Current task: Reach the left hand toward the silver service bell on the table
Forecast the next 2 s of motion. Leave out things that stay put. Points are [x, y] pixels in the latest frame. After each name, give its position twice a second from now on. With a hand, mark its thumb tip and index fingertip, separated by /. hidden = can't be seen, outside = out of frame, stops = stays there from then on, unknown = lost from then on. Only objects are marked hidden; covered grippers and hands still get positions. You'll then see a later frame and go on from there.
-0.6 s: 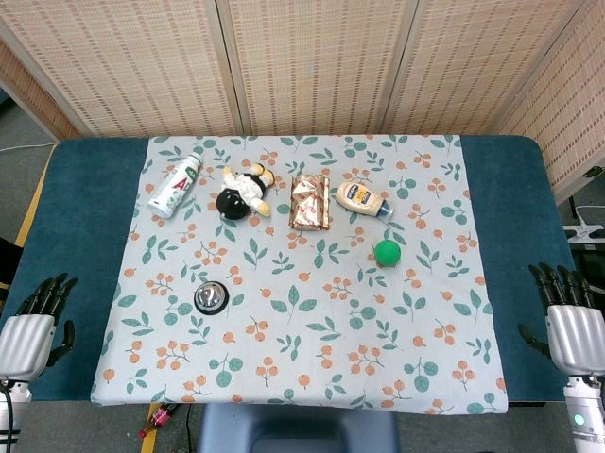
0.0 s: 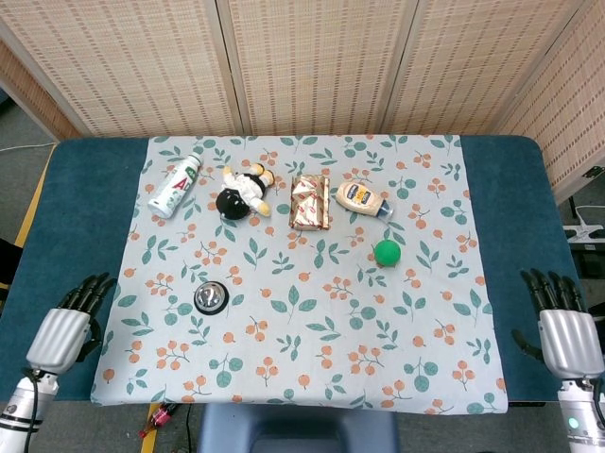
left robot hand: [93, 319]/[116, 278] [165, 308]/[192, 271] [196, 314]/[220, 280] [196, 314]/[220, 281] [180, 313]/[207, 278]
right robot hand: [514, 330]/[522, 271] [509, 333]/[513, 275] [505, 337]/[508, 278] stops

